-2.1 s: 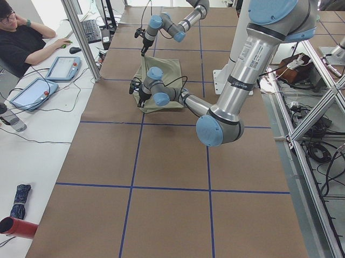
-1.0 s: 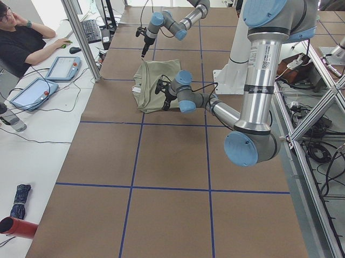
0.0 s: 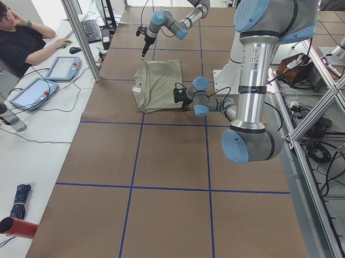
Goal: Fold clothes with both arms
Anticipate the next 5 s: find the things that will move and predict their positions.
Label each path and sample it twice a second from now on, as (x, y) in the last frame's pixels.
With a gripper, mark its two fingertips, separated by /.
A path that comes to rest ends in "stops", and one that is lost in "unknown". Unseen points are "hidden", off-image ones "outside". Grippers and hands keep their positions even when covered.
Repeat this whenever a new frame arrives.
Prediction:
olive green shirt: (158, 86) (158, 86) (158, 87) (154, 91) (146, 97) (143, 98) (140, 100) stops
robot's left gripper: (181, 109)/(180, 102) (181, 108)/(180, 104) (180, 108)/(180, 108) (155, 117)/(155, 116) (116, 119)/(116, 118) (103, 118)/(103, 118) (107, 113)/(111, 106) (112, 112)/(119, 102) stops
robot's right gripper: (143, 57)/(146, 50) (143, 57)/(146, 50) (143, 57)/(146, 50) (143, 57)/(146, 50) (143, 57)/(147, 50) (144, 58)/(147, 51) (143, 63)/(147, 58) (144, 76)/(148, 72) (147, 82)/(149, 78) stops

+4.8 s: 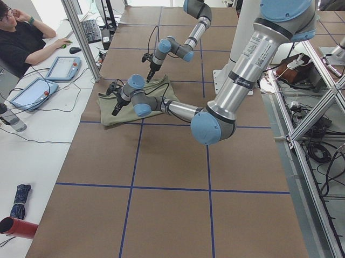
olive green shirt: (137, 101) (144, 96) (151, 92) (158, 87) (163, 84) stops
robot's right gripper: (148, 82)/(150, 79) (148, 81)/(149, 80) (154, 75)/(154, 75) (172, 69)/(172, 69) (179, 67)/(179, 66) (178, 67)/(179, 64) (178, 74)/(177, 66) (180, 77)/(179, 70) (185, 77)/(184, 71) (186, 76)/(186, 73) (187, 70)/(187, 70)

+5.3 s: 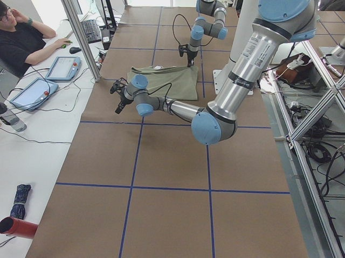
robot's left gripper: (117, 112)/(123, 102) (118, 112)/(124, 102) (119, 111)/(126, 101) (120, 111)/(126, 101) (120, 111)/(126, 101) (120, 112)/(126, 102) (120, 111)/(127, 101) (127, 106)/(132, 94) (154, 94)/(157, 81) (181, 87)/(179, 75) (191, 93)/(187, 82)
robot's right gripper: (189, 67)/(189, 67) (189, 66)/(189, 64) (181, 66)/(181, 59) (168, 70)/(168, 62) (167, 71)/(167, 63) (166, 69)/(166, 60) (163, 62)/(162, 53) (163, 56)/(163, 48) (167, 52)/(168, 48) (175, 52)/(178, 50) (177, 52)/(181, 51)

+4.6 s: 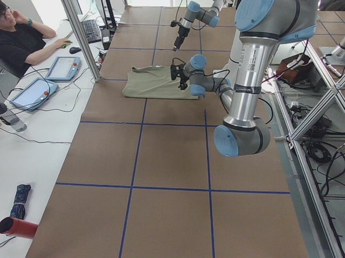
robot's left gripper: (183, 87)/(181, 75) (191, 95)/(188, 84) (193, 99)/(190, 89) (195, 99)/(192, 89) (196, 99)/(193, 89) (195, 95)/(195, 93) (195, 92)/(195, 91) (195, 89)/(195, 88) stops
robot's right gripper: (175, 52)/(179, 50) (177, 52)/(181, 51) (177, 52)/(181, 51) (178, 53)/(181, 51) (178, 53)/(182, 52) (179, 54)/(182, 52) (182, 59)/(186, 58) (188, 67)/(192, 64) (190, 71)/(195, 68) (190, 72)/(194, 69) (189, 74)/(193, 71)

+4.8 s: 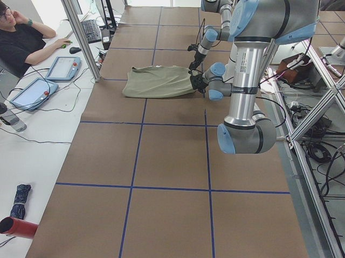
olive green shirt: (160, 82) (163, 81) (167, 79) (169, 79) (169, 81) (169, 83) stops
robot's left gripper: (195, 88)/(195, 88) (196, 88)/(196, 88) (199, 78)/(199, 77) (207, 64)/(207, 64) (186, 70)/(186, 70) (166, 80)/(166, 79) (158, 86)/(158, 86) (156, 88)/(156, 88) (155, 87)/(155, 87) (150, 89)/(153, 80) (150, 90)/(153, 79)
robot's right gripper: (189, 74)/(193, 71) (190, 73)/(190, 73) (192, 62)/(193, 62) (198, 50)/(199, 50) (184, 54)/(184, 54) (169, 62)/(170, 61) (161, 67)/(162, 66) (159, 68)/(159, 67) (156, 68)/(159, 66) (159, 71)/(164, 66) (168, 77)/(172, 71)

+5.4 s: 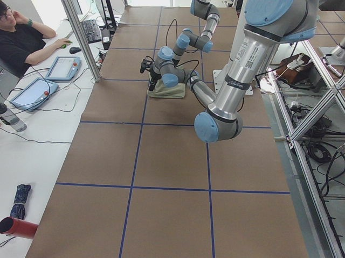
robot's left gripper: (150, 90)/(153, 80) (150, 90)/(153, 79) (150, 89)/(153, 79) (151, 90)/(154, 80) (151, 91)/(154, 80) (151, 91)/(154, 80) (151, 91)/(154, 80) (151, 91)/(154, 81) (151, 91)/(154, 80) (149, 94)/(155, 83) (138, 118)/(148, 108)
robot's right gripper: (163, 77)/(167, 70) (145, 68)/(150, 60) (137, 62)/(142, 55) (146, 72)/(150, 65) (150, 75)/(154, 69) (152, 74)/(153, 72) (148, 69)/(149, 69) (145, 66)/(146, 65) (142, 63)/(145, 58) (146, 43)/(146, 36) (156, 19)/(154, 13)

